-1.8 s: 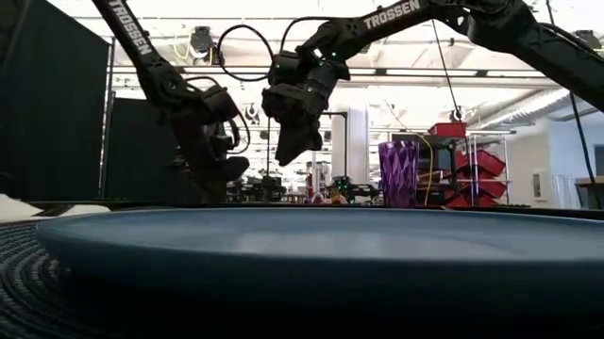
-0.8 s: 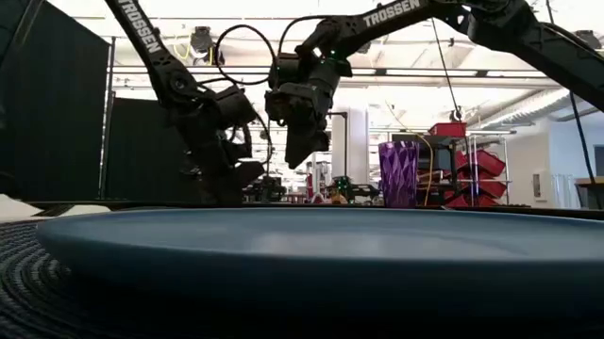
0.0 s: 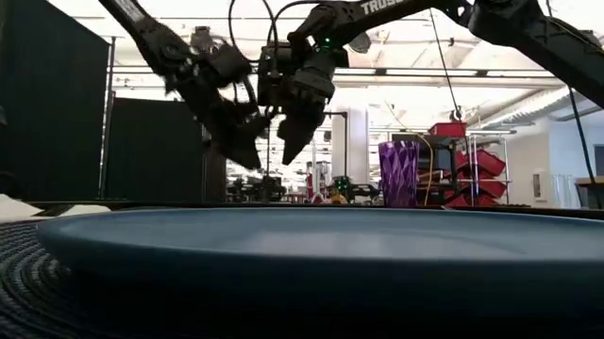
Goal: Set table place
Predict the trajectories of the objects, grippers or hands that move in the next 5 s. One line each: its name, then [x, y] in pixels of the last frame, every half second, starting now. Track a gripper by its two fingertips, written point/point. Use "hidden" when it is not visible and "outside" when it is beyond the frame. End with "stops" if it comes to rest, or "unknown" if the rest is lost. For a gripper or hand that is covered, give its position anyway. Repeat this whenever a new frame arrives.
left gripper: [253, 169]/[259, 168] [179, 119]/[185, 118] [152, 137]/[158, 135] [156, 132]/[161, 130] [159, 128]/[165, 126] [161, 126]/[167, 123] stops
right gripper: [284, 166]/[280, 164] [257, 169]/[253, 167] [251, 186]/[243, 183] [262, 198]/[248, 196] [271, 208]/[253, 207] [271, 209]/[254, 206] [260, 202]/[248, 197] [241, 197]/[232, 192] [252, 201]/[245, 196] [260, 204]/[254, 200] [268, 208]/[263, 204]

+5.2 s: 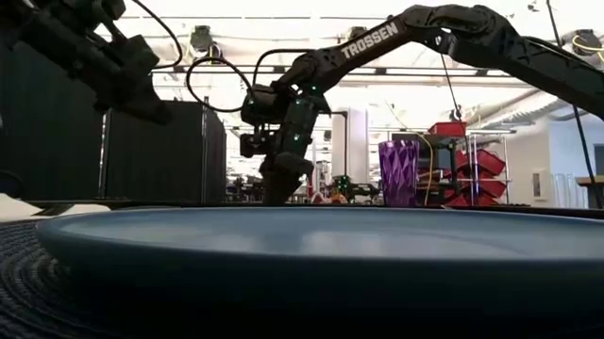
right gripper: [271, 209]/[266, 206] [278, 198]/[272, 195] [296, 187]/[284, 189] [287, 189]/[277, 188] [287, 199]/[277, 198] [288, 208]/[277, 207] stops

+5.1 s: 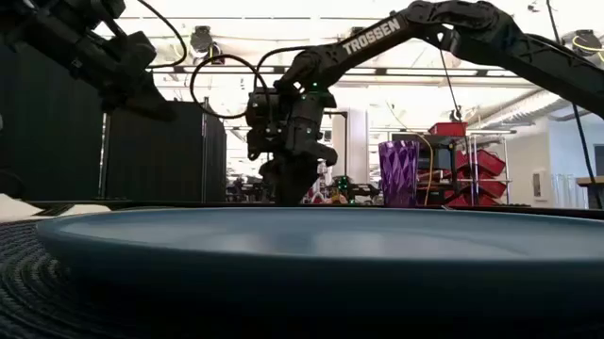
right gripper: [292, 210]/[281, 209] [295, 211]/[284, 210] [296, 211]/[285, 210] [295, 211]/[285, 210] [292, 211]/[284, 209] [287, 210]/[282, 208] [291, 209]/[286, 207] [314, 206]/[310, 204] [337, 192]/[333, 189] [360, 178]/[357, 174] [363, 107]/[361, 104]

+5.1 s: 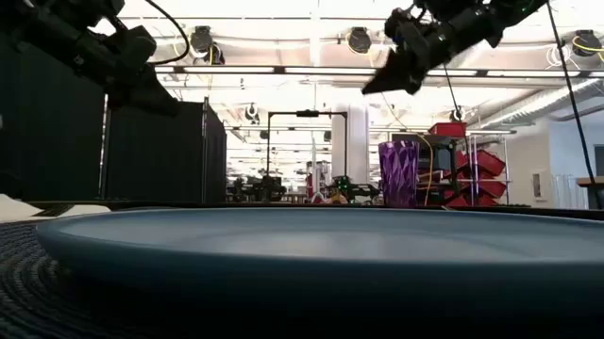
right gripper: [363, 93]/[362, 90] [310, 125]/[308, 121] [323, 198]/[319, 195] [329, 202]/[325, 199] [336, 206]/[331, 204] [342, 210]/[337, 208] [346, 213]/[340, 210] [347, 215]/[341, 212] [351, 215]/[344, 212] [358, 213]/[351, 210] [380, 215]/[373, 212]

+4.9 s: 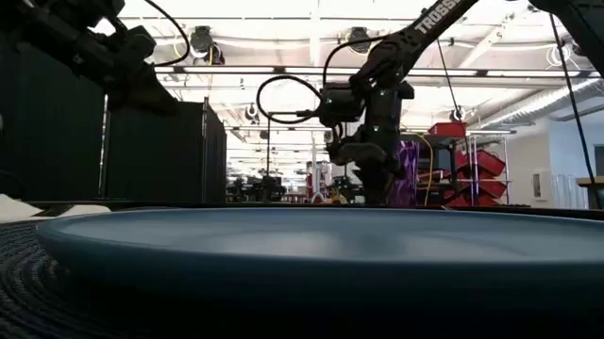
left gripper: [175, 117]/[180, 113] [175, 117]/[180, 113] [175, 117]/[180, 113] [177, 113]/[182, 109] [185, 97]/[191, 92] stops
right gripper: [376, 215]/[369, 212] [397, 218]/[391, 215] [458, 223]/[450, 219] [506, 227]/[498, 223] outside outside outside outside outside outside outside

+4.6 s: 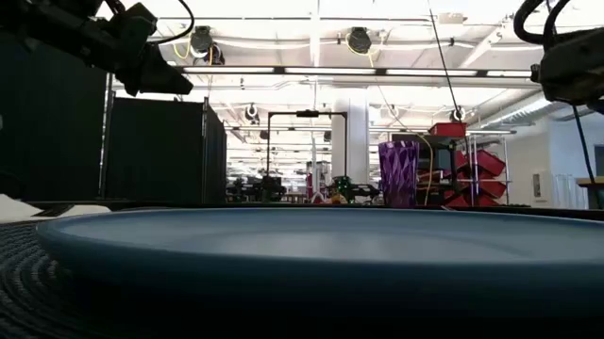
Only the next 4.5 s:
right gripper: outside outside outside [496, 220]/[491, 217] [497, 225]/[491, 221] [499, 229]/[492, 225] [503, 230]/[496, 226] [504, 227]/[497, 223] [486, 206]/[479, 202] [469, 186]/[461, 182]

